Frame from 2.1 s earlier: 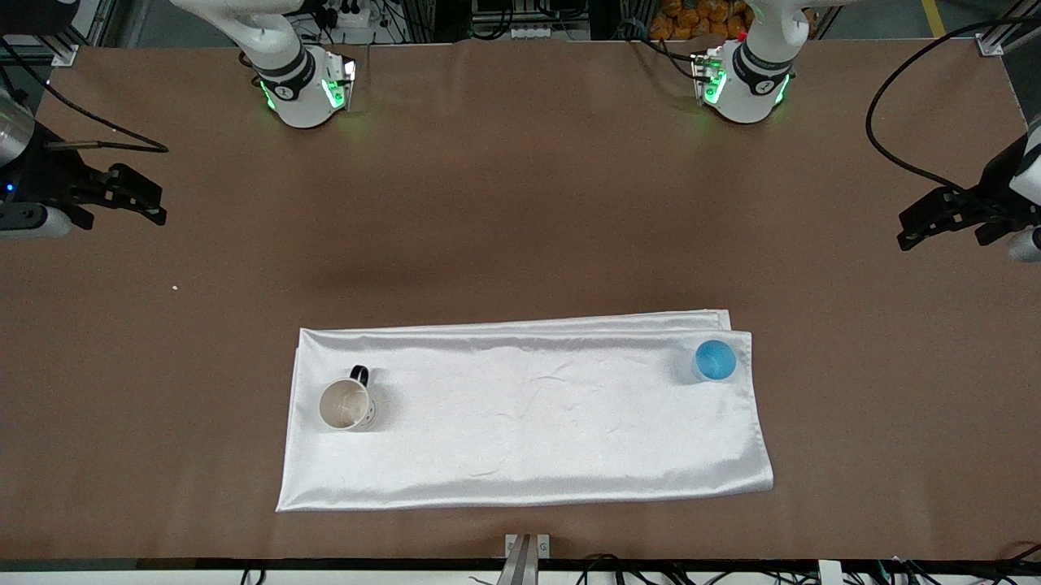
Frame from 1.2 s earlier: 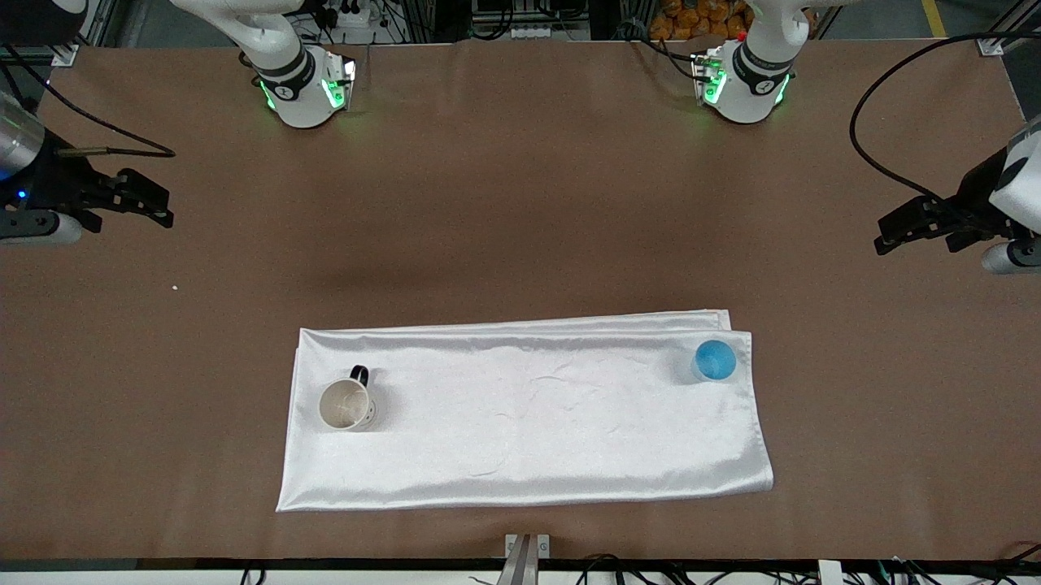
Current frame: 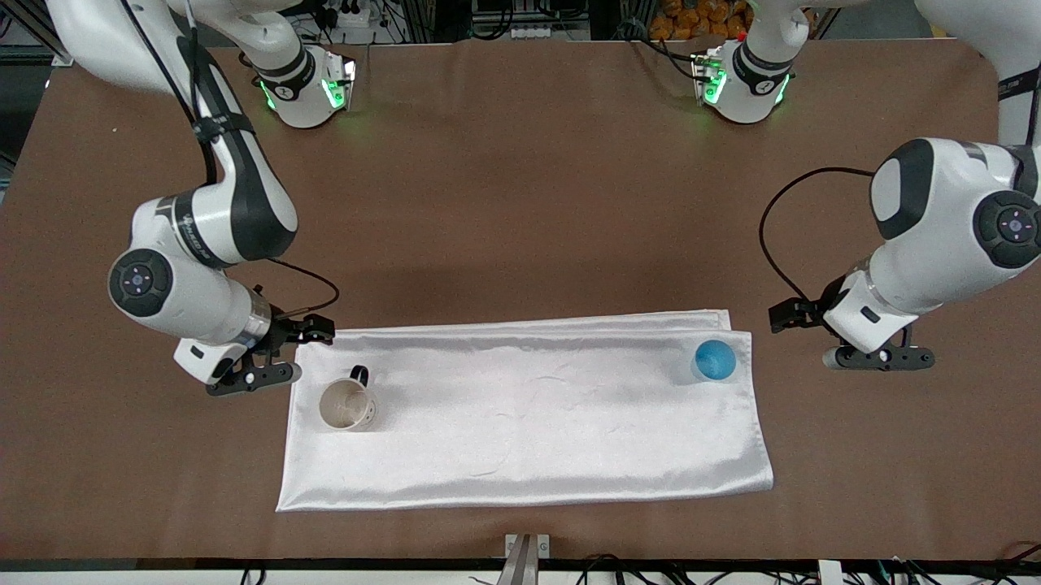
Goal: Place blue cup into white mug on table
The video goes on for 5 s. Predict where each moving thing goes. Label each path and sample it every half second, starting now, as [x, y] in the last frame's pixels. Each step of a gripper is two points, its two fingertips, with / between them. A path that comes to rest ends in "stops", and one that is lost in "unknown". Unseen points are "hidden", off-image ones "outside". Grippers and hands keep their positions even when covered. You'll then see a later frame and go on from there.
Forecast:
white mug with black handle: [346, 403] [346, 403] [346, 403] [345, 407] [343, 415] [346, 417] [359, 391] [378, 347] [431, 303] [480, 268] [496, 252]
small blue cup: [714, 361] [714, 361] [714, 361] [714, 361] [714, 361] [717, 359] [723, 360] [729, 363] [725, 360] [684, 346] [658, 336]
robot's left gripper: [775, 329]/[828, 329] [739, 344]/[789, 346] [726, 356]/[772, 356] [718, 356]/[762, 357] [720, 357]/[758, 358] [731, 359]/[743, 360] [736, 361]/[737, 361] [746, 369]/[747, 369] [746, 364]/[748, 364] [700, 351]/[702, 351] [677, 341]/[679, 341]
robot's right gripper: [280, 350]/[328, 339] [333, 372]/[378, 363] [333, 383]/[377, 375] [326, 394]/[369, 386] [335, 397]/[365, 392] [350, 396]/[358, 395] [362, 383]/[370, 382] [375, 327]/[383, 325] [436, 280]/[444, 280] [486, 241]/[494, 242] [501, 233]/[509, 234]

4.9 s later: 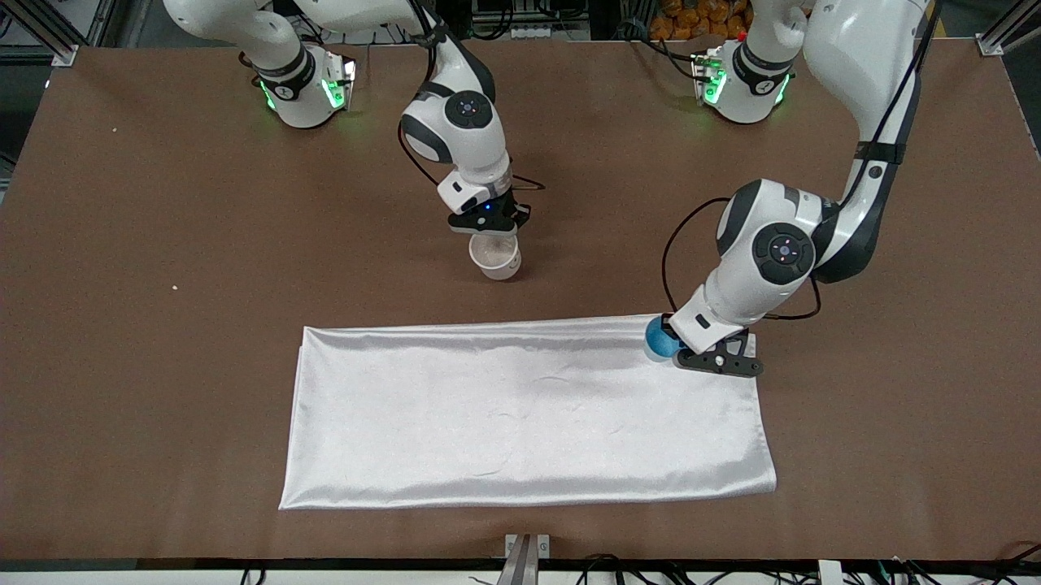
small blue cup: [664, 338] [644, 329] [640, 324] [635, 310] [592, 287] [538, 256] [508, 240] [504, 242] [503, 247] hidden [503, 249]
robot's left gripper: [682, 343]/[684, 343] [654, 332]/[656, 332] [658, 328]/[660, 329] [658, 315]/[660, 315] [613, 286]/[615, 285] [552, 249]/[554, 249] [524, 227]/[525, 227] [519, 231]/[521, 231] [501, 237]/[523, 232] [522, 270]/[572, 258] [640, 282]/[700, 274]
robot's right gripper: [499, 233]/[507, 233] [507, 228]/[515, 229] [492, 226]/[526, 233] [476, 214]/[518, 222] [410, 258]/[456, 263] [294, 320]/[342, 320] [269, 338]/[316, 338] [245, 347]/[294, 344] [255, 338]/[301, 338] [260, 293]/[306, 291] [258, 279]/[304, 275]

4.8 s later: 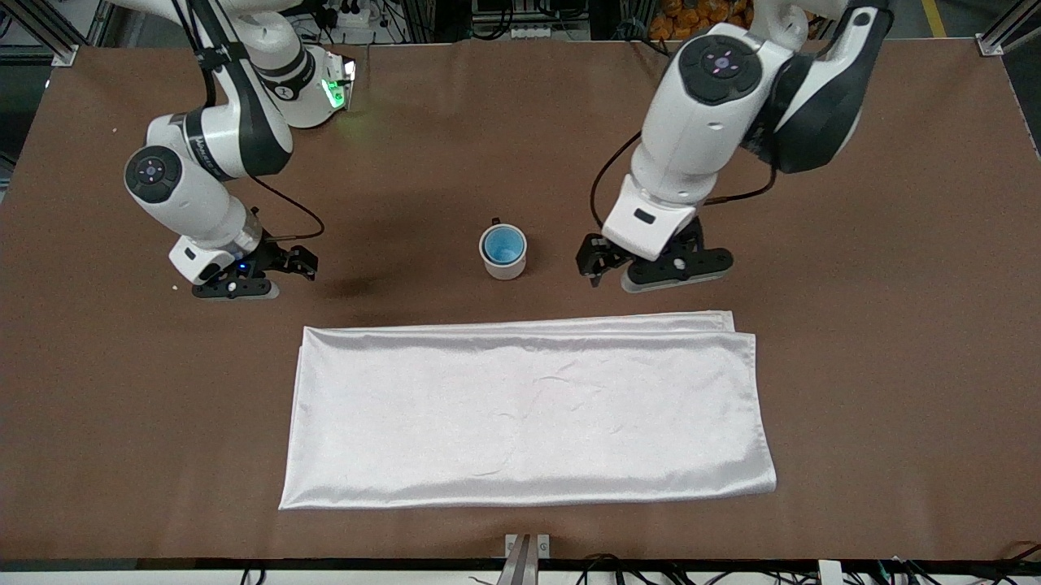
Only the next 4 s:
robot's left gripper: [594, 282]/[651, 273] [731, 295]/[792, 285] [816, 292]/[879, 283] [845, 261]/[911, 253] [850, 247]/[915, 239] [845, 231]/[911, 223] [848, 229]/[915, 222] stops
robot's right gripper: [264, 279]/[310, 276] [230, 274]/[278, 268] [196, 251]/[249, 245] [149, 242]/[209, 235] [114, 237]/[179, 227] [96, 234]/[162, 224] stops

